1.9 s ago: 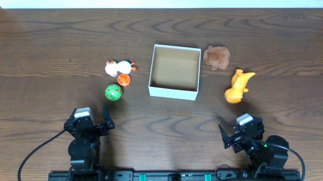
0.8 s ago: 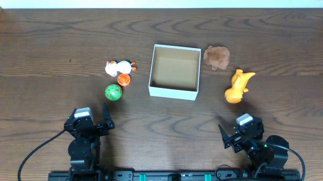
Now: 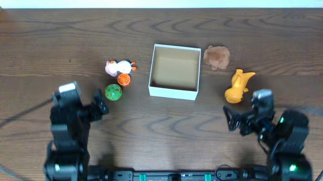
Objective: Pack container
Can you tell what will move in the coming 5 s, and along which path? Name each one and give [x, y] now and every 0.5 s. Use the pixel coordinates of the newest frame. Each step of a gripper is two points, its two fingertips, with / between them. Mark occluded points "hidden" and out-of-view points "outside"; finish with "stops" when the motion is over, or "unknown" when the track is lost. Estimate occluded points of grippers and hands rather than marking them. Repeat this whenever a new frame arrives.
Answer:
brown plush animal: [217, 57] [217, 57] [217, 57] [217, 57] [217, 57] [223, 63] [215, 49] [188, 49] [172, 59] [168, 63] [168, 63]
robot's left gripper: [70, 97]/[98, 89] [77, 85]/[104, 79] [80, 88]/[106, 82] stops
robot's right gripper: [225, 105]/[249, 98] [232, 80]/[256, 79] [220, 59]/[244, 60] [217, 42]/[240, 44] [212, 50]/[230, 51] [222, 56]/[223, 56] [223, 36]/[224, 36] [186, 42]/[187, 42] [169, 56]/[169, 56] [159, 58]/[176, 57] [167, 53]/[190, 49]

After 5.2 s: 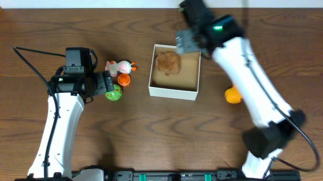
white cardboard box: [175, 72] [175, 72] [175, 72] [175, 72] [175, 72] [175, 72] [175, 72] [179, 72] [183, 75] stops
yellow rubber animal toy: [239, 86] [239, 86] [238, 87] [235, 80] [222, 63] [185, 60] [187, 69] [190, 72] stops
robot's right gripper: [188, 42]/[217, 40] [227, 63]/[253, 65] [228, 87]/[249, 94] [236, 95]/[236, 95] [218, 65]/[219, 65] [181, 66]/[181, 66] [187, 74]/[188, 74] [188, 80]/[190, 80] [179, 76]/[198, 75] [191, 64]/[210, 63] [238, 62]/[263, 69]

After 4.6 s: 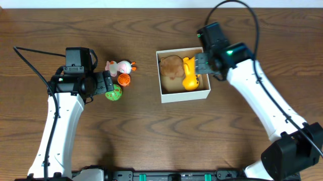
white and pink toy duck: [120, 68] [120, 68] [120, 68] [120, 68] [120, 67] [123, 59] [151, 61] [174, 81] [175, 89] [172, 92] [172, 92]
robot's left gripper: [81, 88]/[107, 83] [83, 89]/[108, 82] [89, 70]/[113, 66] [96, 65]/[114, 62] [108, 68]/[114, 66] [107, 61]/[109, 61] [144, 58]/[146, 59] [169, 79]/[171, 80] [165, 89]/[168, 90] [159, 81]/[175, 84] [135, 83]/[153, 87]
robot's right gripper: [203, 64]/[222, 63] [246, 63]/[271, 73] [256, 67]/[279, 80] [255, 69]/[278, 83] stops

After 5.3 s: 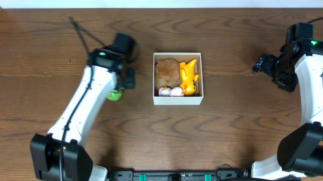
green patterned ball: [114, 93] [113, 92] [113, 92] [112, 91] [148, 73] hidden [167, 82] stops
robot's left gripper: [107, 85]/[125, 84] [106, 93]/[122, 90] [106, 97]/[121, 95] [106, 94]/[118, 93] [144, 74]/[156, 76] [158, 78]/[173, 83] [154, 76]/[176, 83] [119, 63]/[146, 68] [104, 77]/[127, 75] [111, 79]/[131, 78] [114, 76]/[135, 76]

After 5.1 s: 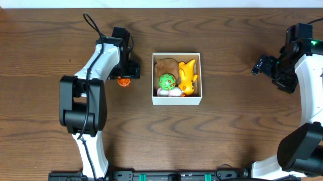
round orange slice toy: [124, 80] [124, 80] [124, 82] [122, 74] [120, 60] hidden hidden [193, 84] stops
robot's left gripper: [115, 78]/[135, 78] [118, 81]/[132, 81] [119, 84]/[130, 84] [117, 82]/[128, 82] [131, 58]/[145, 60] [183, 74]/[195, 79] [176, 76]/[198, 86] [117, 49]/[150, 53] [28, 98]/[72, 90] [24, 101]/[69, 92] [24, 101]/[69, 92]
robot's right gripper: [255, 73]/[278, 87] [255, 73]/[279, 87] [255, 74]/[279, 87] [255, 74]/[279, 87] [255, 74]/[279, 87] [255, 74]/[278, 87] [255, 74]/[279, 87] [255, 57]/[283, 63] [266, 107]/[308, 101] [263, 129]/[306, 122] [262, 130]/[305, 123]

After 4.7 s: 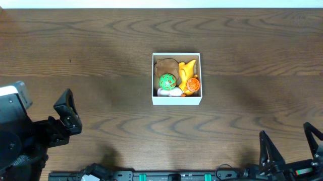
robot's left gripper: [24, 101]/[69, 92] [24, 101]/[69, 92] [24, 101]/[69, 92] [24, 101]/[69, 92] [24, 101]/[69, 92] [24, 101]/[69, 92] [24, 102]/[69, 93] [25, 98]/[58, 76] [56, 112]/[76, 93] [66, 113]/[87, 99] [67, 113]/[88, 100]
robot's right gripper: [261, 131]/[304, 124] [259, 118]/[300, 111] [231, 111]/[260, 102] [221, 119]/[245, 108] [219, 121]/[243, 110] stops

